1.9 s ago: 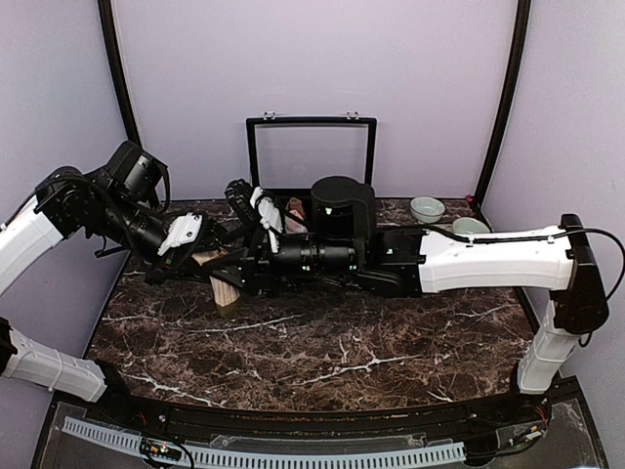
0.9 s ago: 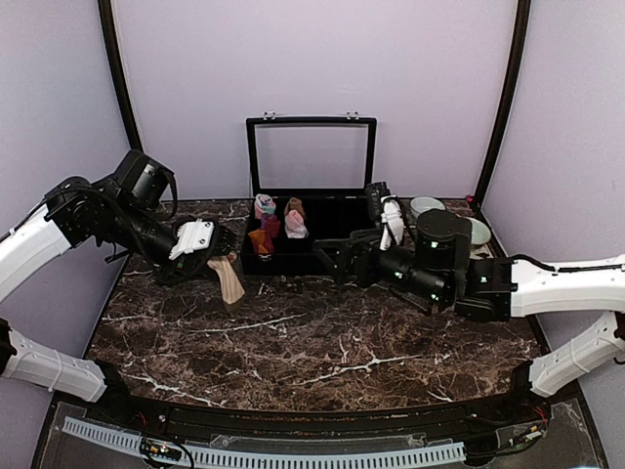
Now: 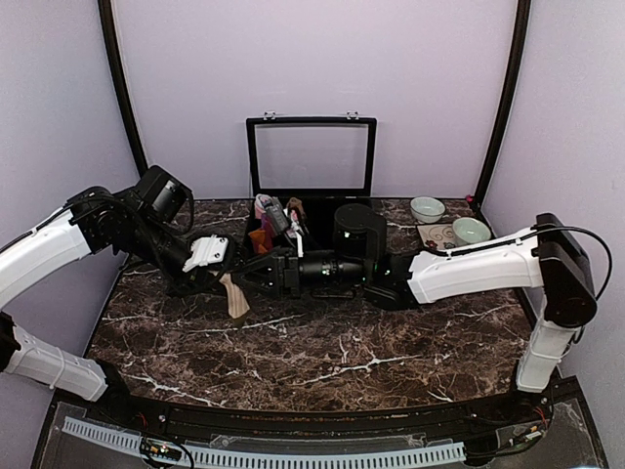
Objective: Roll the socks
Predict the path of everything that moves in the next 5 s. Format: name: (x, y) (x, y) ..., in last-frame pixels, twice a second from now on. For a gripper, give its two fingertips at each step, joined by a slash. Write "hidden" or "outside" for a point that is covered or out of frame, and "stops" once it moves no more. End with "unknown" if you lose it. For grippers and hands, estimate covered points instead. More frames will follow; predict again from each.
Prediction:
beige sock with olive end: (234, 295) (234, 291) (233, 290) (235, 291) (238, 293) (263, 307) (267, 344) (279, 370) (294, 378) (311, 376) (319, 374)
left gripper: (232, 286)/(234, 278) (231, 283)/(234, 275) (232, 283)/(235, 275) (233, 285)/(236, 276) (234, 287)/(237, 277) (217, 311)/(219, 293) (204, 315)/(206, 297) (216, 340)/(222, 322) (235, 363)/(247, 340) (256, 381)/(273, 357) (290, 389)/(304, 365)
right gripper: (232, 280)/(232, 272) (241, 261)/(240, 252) (234, 270)/(233, 258) (232, 272)/(232, 260) (232, 274)/(232, 263) (256, 295)/(254, 287) (248, 351)/(252, 341) (262, 389)/(266, 378) (280, 392)/(284, 379) (301, 390)/(308, 377) (312, 388)/(318, 377)

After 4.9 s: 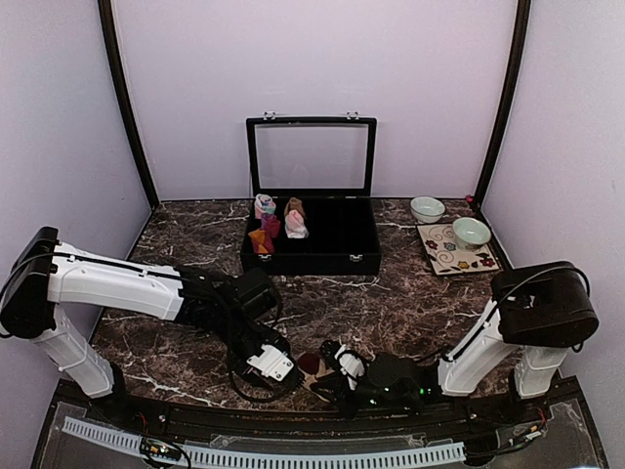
beige sock with olive end: (318, 374) (321, 374) (322, 371) (324, 368) (301, 342) (276, 324) (275, 339) (275, 359) (275, 361) (283, 352) (283, 359)
left gripper: (285, 389)/(299, 365) (306, 388)/(318, 365) (313, 387)/(323, 367) (316, 385)/(324, 368) (291, 360)/(297, 348) (269, 341)/(274, 332) (262, 351)/(270, 343) (261, 369)/(266, 362) (260, 370)/(267, 363) (267, 359)/(275, 352) (266, 367)/(274, 361)
right gripper: (311, 388)/(317, 377) (317, 389)/(321, 377) (318, 388)/(323, 376) (323, 385)/(325, 372) (331, 369)/(330, 358) (305, 334)/(304, 328) (312, 352)/(312, 346) (317, 369)/(318, 359) (318, 327)/(318, 322) (302, 347)/(300, 339) (298, 343)/(296, 336)

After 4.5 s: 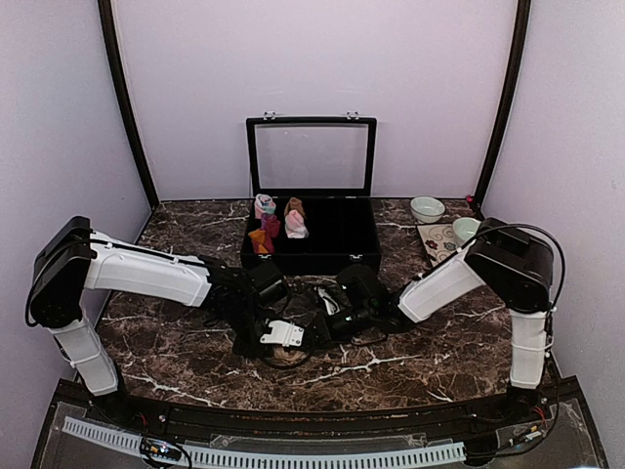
beige sock with olive end: (283, 352) (283, 360) (283, 368) (283, 376) (278, 388) (277, 387) (274, 387) (269, 387) (271, 368) (252, 326) (244, 303)
left gripper: (268, 358)/(275, 351) (266, 367)/(273, 362) (265, 377)/(272, 373) (264, 387)/(270, 385) (259, 399)/(265, 399) (259, 398)/(265, 398) (260, 397)/(265, 397) (255, 396)/(260, 396) (256, 378)/(262, 378) (242, 316)/(245, 311) (241, 292)/(243, 282)
right gripper: (301, 349)/(299, 341) (298, 343)/(296, 335) (295, 337)/(293, 329) (292, 330)/(290, 324) (324, 343)/(327, 328) (308, 380)/(313, 361) (277, 392)/(283, 381) (269, 393)/(275, 384) (272, 377)/(274, 368) (251, 328)/(252, 317) (244, 305)/(245, 293)

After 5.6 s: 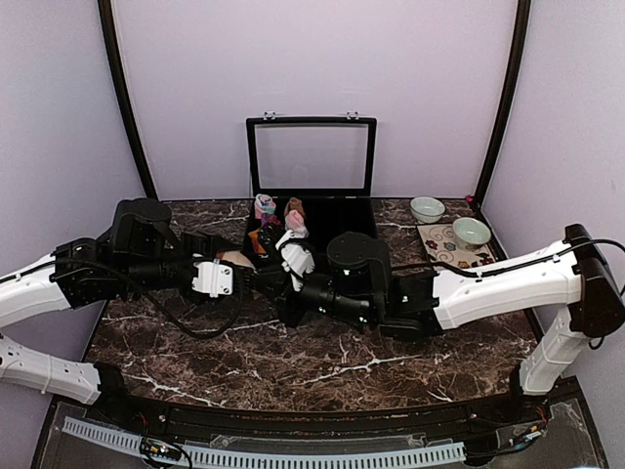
beige sock with olive end: (235, 267) (240, 264) (250, 288) (247, 290) (249, 285) (247, 287) (241, 276) (243, 251) (243, 256) (241, 269) (238, 268)
left gripper: (246, 278)/(244, 250) (246, 278)/(244, 258) (250, 288)/(252, 274) (244, 296)/(244, 281) (244, 290)/(244, 275) (245, 295)/(245, 281) (240, 294)/(242, 270) (249, 268)/(248, 245) (246, 270)/(244, 251) (238, 281)/(237, 265) (234, 279)/(233, 265)
right gripper: (244, 284)/(244, 274) (242, 274)/(244, 264) (245, 282)/(256, 250) (246, 287)/(258, 257) (237, 290)/(252, 255) (243, 288)/(250, 275) (243, 276)/(244, 269) (245, 259)/(246, 248) (245, 254)/(250, 237) (244, 252)/(254, 229) (242, 255)/(251, 235)

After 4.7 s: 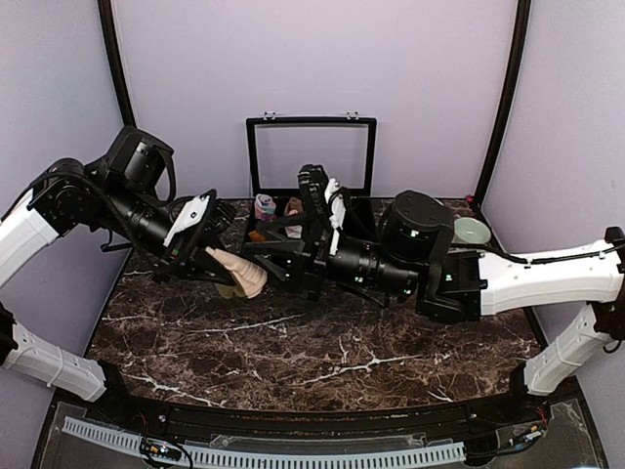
beige sock with olive end: (240, 274) (237, 265) (233, 256) (256, 237) (289, 219) (294, 243) (295, 245) (294, 245) hidden hidden hidden
left gripper: (235, 284)/(234, 270) (234, 276)/(232, 263) (232, 267)/(230, 257) (214, 267)/(213, 258) (186, 264)/(189, 258) (190, 269)/(193, 263) (191, 274)/(195, 268) (191, 273)/(195, 267) (189, 272)/(193, 266) stops
right gripper: (244, 251)/(256, 227) (242, 257)/(248, 240) (239, 263)/(240, 253) (263, 246)/(260, 236) (293, 224)/(289, 213) (298, 251)/(291, 243) (296, 254)/(289, 247) (295, 254)/(288, 248) (295, 258)/(286, 253) (295, 263)/(285, 258) (298, 270)/(288, 267)

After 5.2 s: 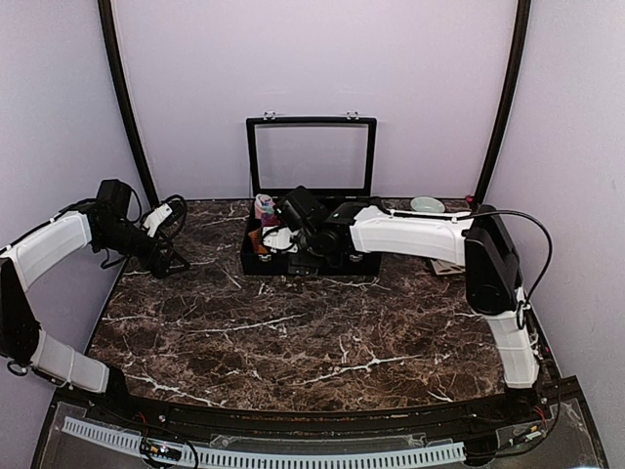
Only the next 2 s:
left gripper: (187, 270)/(190, 264) (173, 253)/(179, 245) (162, 278)/(168, 263) (172, 281)/(177, 264) (179, 283)/(184, 265)
right gripper: (301, 270)/(290, 267) (359, 221)/(348, 199) (470, 262)/(467, 251) (474, 271)/(471, 258) (481, 276)/(478, 262)

